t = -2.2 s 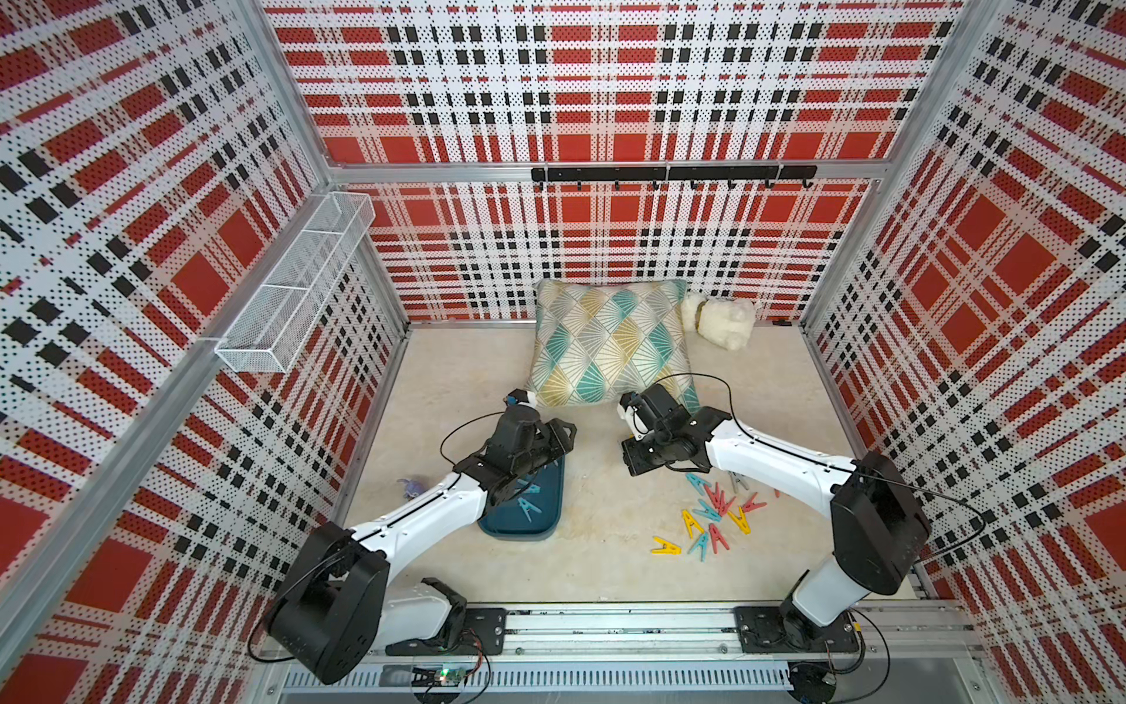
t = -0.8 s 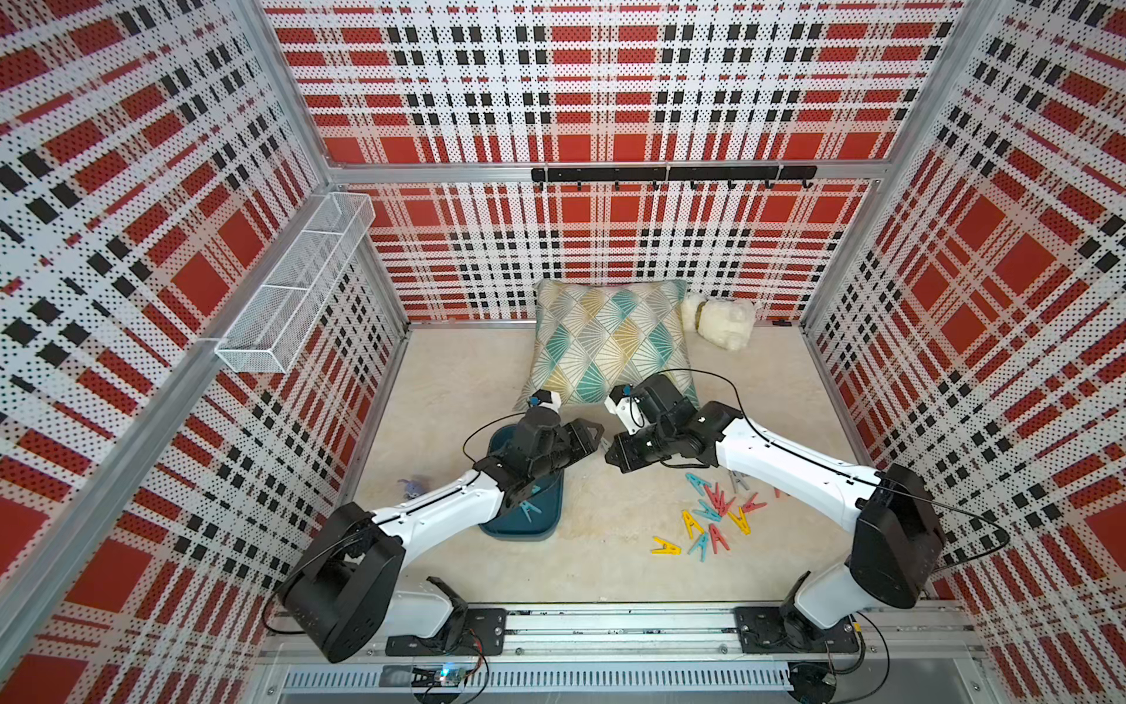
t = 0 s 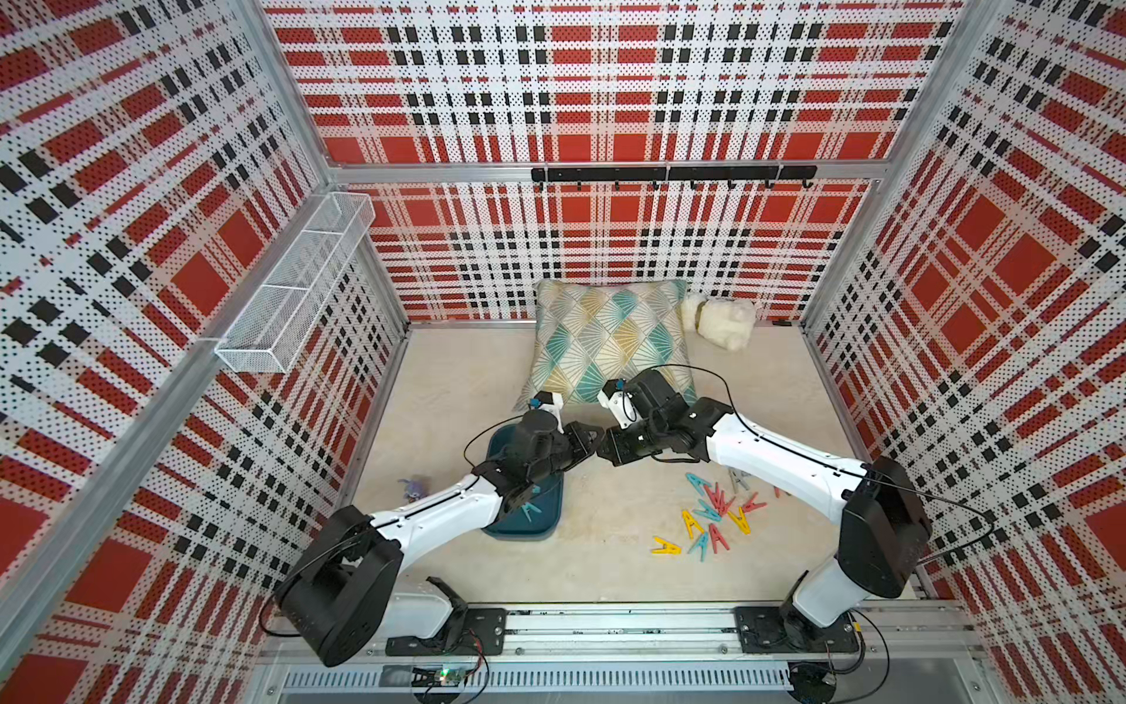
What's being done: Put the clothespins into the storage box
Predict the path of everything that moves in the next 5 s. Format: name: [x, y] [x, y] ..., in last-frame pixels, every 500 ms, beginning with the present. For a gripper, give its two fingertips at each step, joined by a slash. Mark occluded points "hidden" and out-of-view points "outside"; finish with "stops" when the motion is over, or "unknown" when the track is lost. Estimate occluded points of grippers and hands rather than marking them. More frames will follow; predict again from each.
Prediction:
grey clothespin: [596, 442] [589, 440] [553, 452] [549, 457] [549, 458] [549, 458] [549, 458] [549, 458] hidden hidden hidden
yellow clothespin: hidden hidden [640, 440] hidden hidden hidden hidden hidden [625, 440] [610, 447] [605, 450]
robot's left gripper: [599, 436]/[603, 432] [591, 434]/[595, 430] [543, 432]/[548, 429] [520, 456]/[538, 445] [520, 455]/[538, 444] [523, 455]/[540, 445] [526, 456]/[543, 446] [539, 446]/[557, 436] [566, 444]/[582, 433] [588, 446]/[603, 435] [593, 443]/[606, 433]
robot's right gripper: [597, 454]/[600, 452] [602, 449]/[618, 444] [635, 459]/[655, 454] [634, 454]/[653, 447] [637, 450]/[653, 443] [639, 449]/[652, 443] [637, 448]/[641, 446] [635, 454]/[638, 453] [629, 452]/[632, 451] [612, 460]/[614, 459] [602, 464]/[605, 463]

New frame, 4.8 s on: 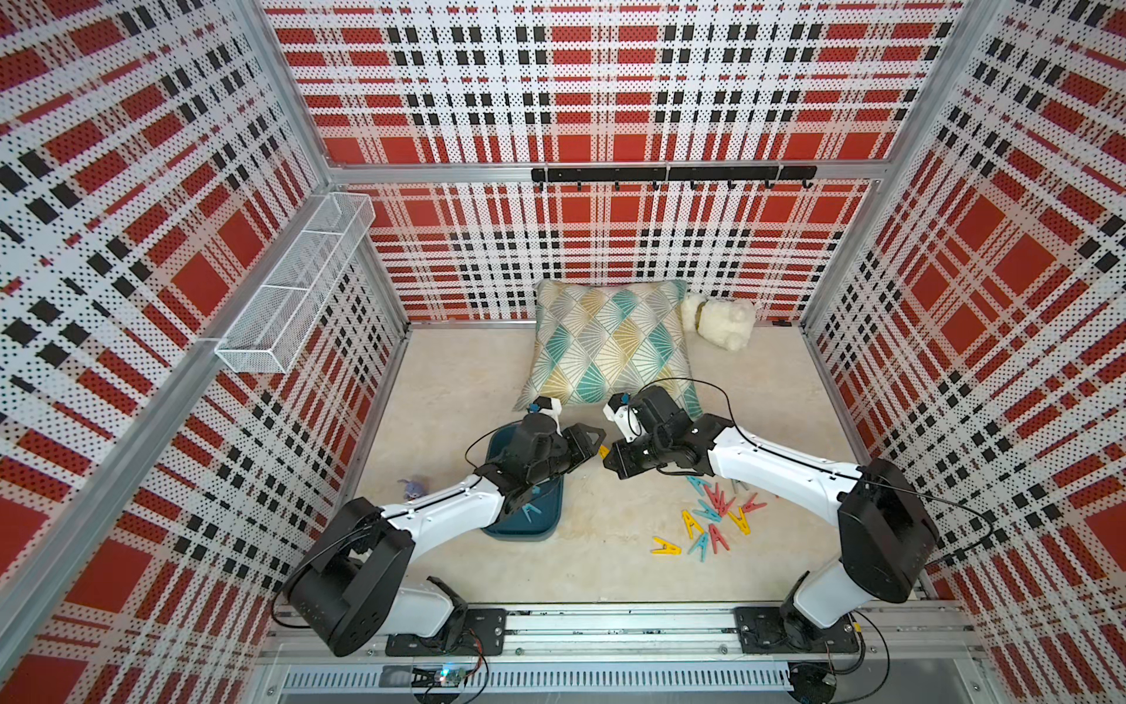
yellow clothespin: [605, 451] [603, 449] [598, 444] [585, 444] [558, 453] [536, 472] [537, 477] [537, 477] [537, 477] [537, 477] hidden
yellow clothespin: [665, 547] [665, 547] [665, 547] [665, 547] [665, 547] [665, 547] [667, 548] [670, 549] [666, 545] [652, 528] [615, 476]
robot's left gripper: [591, 444]/[605, 433] [596, 443]/[606, 434] [603, 441]/[607, 437] [596, 441]/[601, 438] [549, 437]/[554, 433] [517, 457]/[534, 447] [516, 459]/[540, 445] [519, 460]/[542, 447] [522, 460]/[544, 447] [537, 454]/[558, 442] [563, 464]/[584, 453]
robot's right gripper: [605, 464]/[607, 463] [601, 462]/[604, 461] [599, 457]/[604, 456] [606, 453]/[623, 447] [639, 471]/[656, 466] [648, 519]/[663, 511] [653, 537]/[665, 528] [653, 538]/[663, 532] [658, 539]/[662, 536] [648, 510]/[651, 509] [611, 461]/[614, 460]

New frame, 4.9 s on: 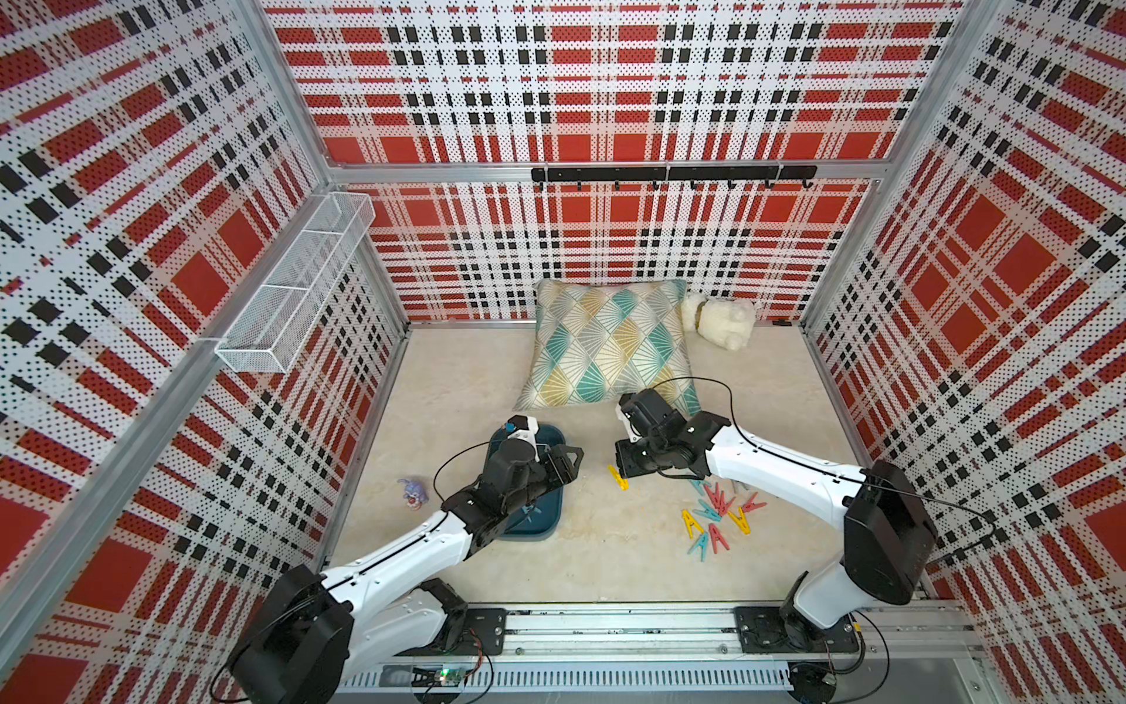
yellow clothespin: [619, 477] [596, 470] [594, 465] [590, 461] [589, 460] hidden hidden hidden hidden hidden hidden
robot's left gripper: [560, 462]/[581, 451] [572, 465]/[593, 456] [579, 465]/[596, 459] [589, 467]/[602, 463] [596, 462]/[601, 460] [580, 457]/[585, 455] [535, 465]/[541, 462] [521, 467]/[546, 455] [520, 463]/[545, 452] [521, 463]/[545, 452] [531, 459]/[555, 448]
robot's right gripper: [618, 464]/[621, 463] [595, 453]/[597, 453] [594, 449]/[596, 449] [590, 447]/[592, 447] [587, 444]/[593, 444] [617, 440]/[631, 441] [670, 491]/[685, 491] [683, 515]/[696, 515] [683, 524]/[694, 524] [683, 526]/[690, 526] [678, 519]/[682, 519]

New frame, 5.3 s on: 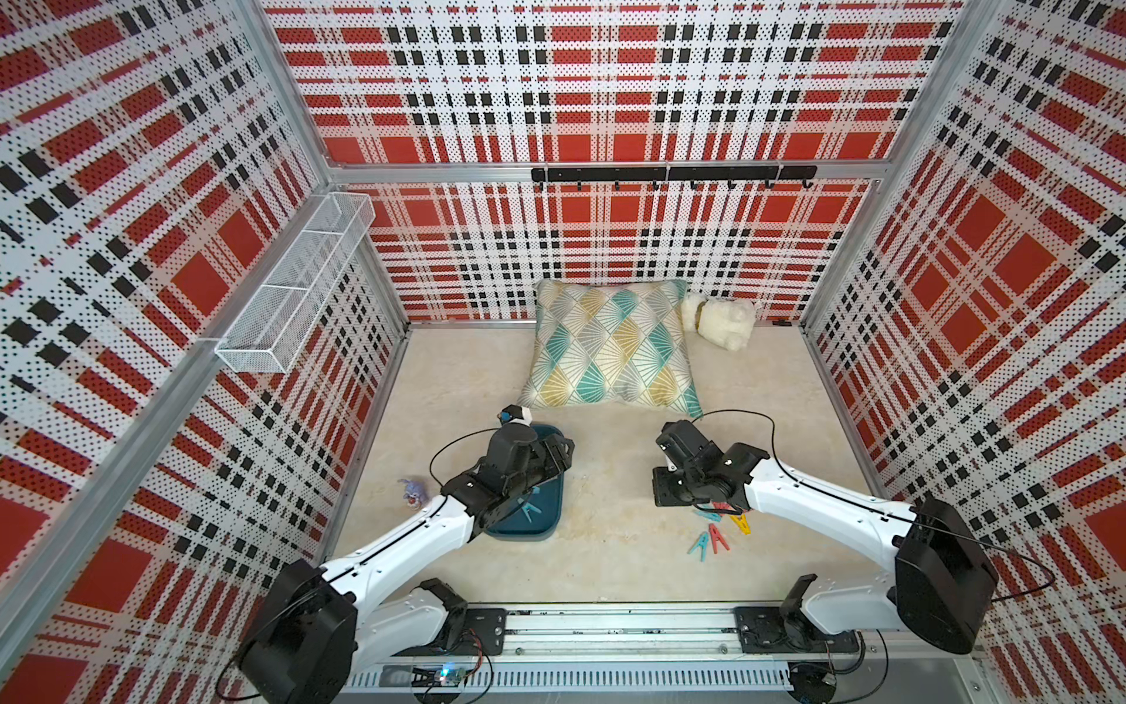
yellow clothespin: hidden [623, 465] [611, 465] [609, 466] [603, 467] [584, 472] [549, 482] [535, 495] stops
robot's left gripper: [551, 456]/[573, 444] [581, 463]/[601, 451] [593, 462]/[609, 452] [600, 461]/[609, 455] [604, 459]/[608, 456] [578, 450]/[582, 447] [532, 460]/[538, 457] [514, 468]/[537, 457] [518, 458]/[540, 447] stops
robot's right gripper: [655, 493]/[659, 492] [621, 478]/[624, 478] [608, 476]/[611, 476] [605, 473]/[607, 473] [602, 473]/[609, 472] [618, 466]/[631, 465] [670, 470]/[686, 470] [689, 496]/[703, 496] [681, 529]/[694, 530] [682, 543]/[696, 545] [685, 546]/[699, 548]

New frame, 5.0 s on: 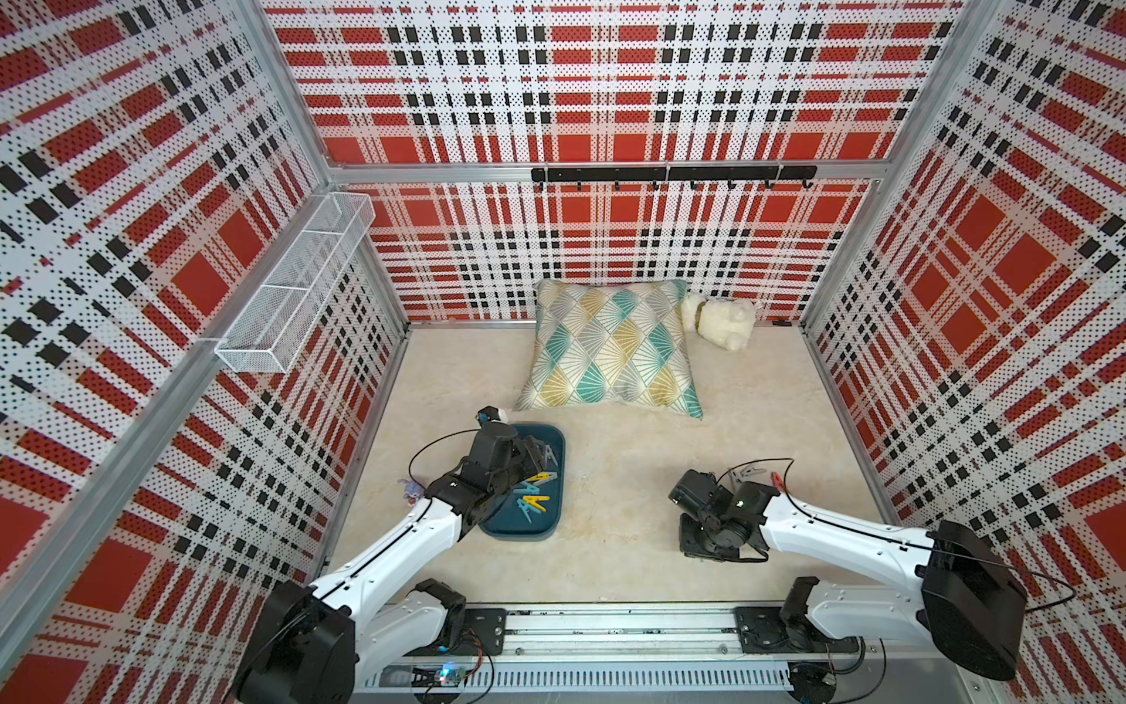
robot's left gripper: [522, 457]/[544, 446] [523, 456]/[545, 446] [526, 459]/[549, 449] [533, 458]/[555, 448] [535, 459]/[557, 450] [539, 459]/[562, 450] [541, 456]/[563, 447] [545, 451]/[568, 442] [569, 453]/[591, 442] [600, 466]/[618, 456] [609, 461]/[614, 458]
robot's right gripper: [685, 546]/[699, 548] [686, 546]/[698, 548] [687, 543]/[696, 544] [699, 535]/[714, 538] [699, 537]/[712, 540] [696, 531]/[708, 533] [696, 539]/[707, 541] [694, 539]/[698, 540] [652, 507]/[655, 507] [610, 485]/[613, 484] [609, 484]/[612, 483]

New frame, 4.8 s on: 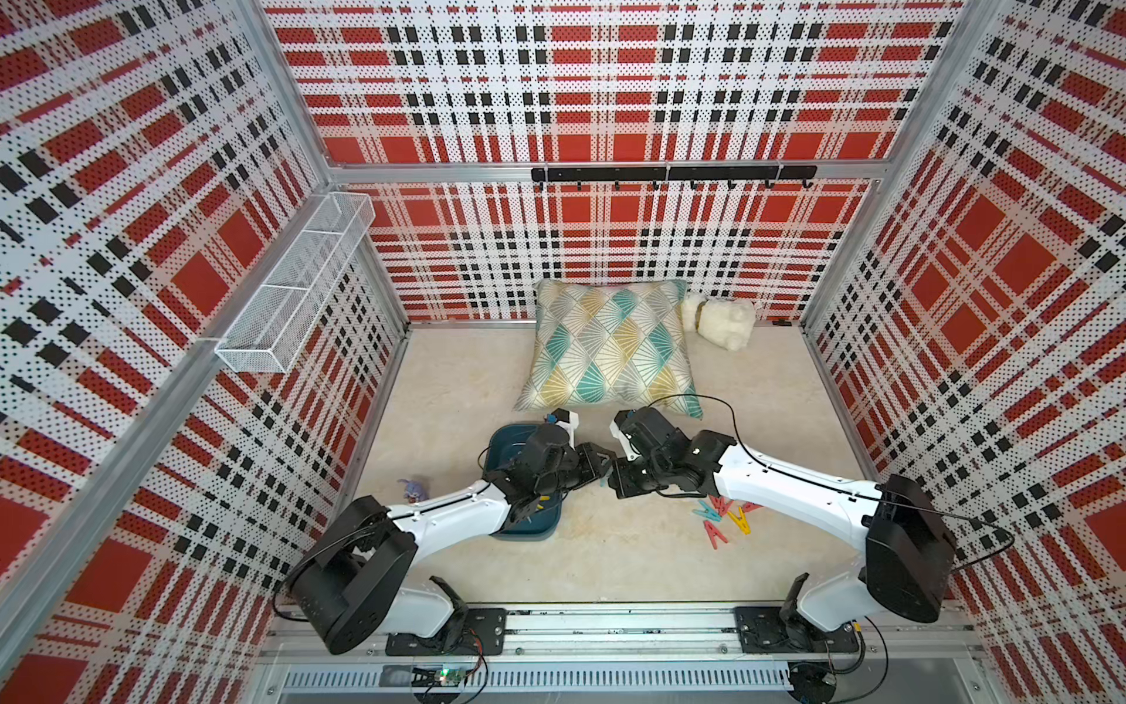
teal clothespin: [607, 473] [602, 472] [569, 471] [543, 477] [533, 489] [533, 489] [533, 489] [533, 489] [533, 489] [533, 489] hidden
red clothespin: [714, 535] [714, 535] [714, 535] [714, 535] [714, 535] [705, 529] [698, 526] hidden hidden hidden [625, 472]
robot's left gripper: [606, 462]/[616, 457] [608, 460]/[612, 457] [565, 445]/[570, 442] [526, 456]/[540, 450] [521, 452]/[545, 443] [525, 450]/[548, 441] [526, 451]/[549, 441] [527, 451]/[550, 441] [539, 450]/[561, 440] [574, 454]/[592, 443] [598, 466]/[613, 456]
robot's right gripper: [609, 484]/[612, 484] [608, 482]/[622, 478] [655, 467]/[675, 467] [698, 491]/[715, 494] [708, 522]/[723, 525] [703, 535]/[716, 537] [695, 530]/[710, 531] [692, 534]/[705, 535] [688, 535]/[692, 535] [645, 498]/[648, 498] [613, 483]/[616, 483]

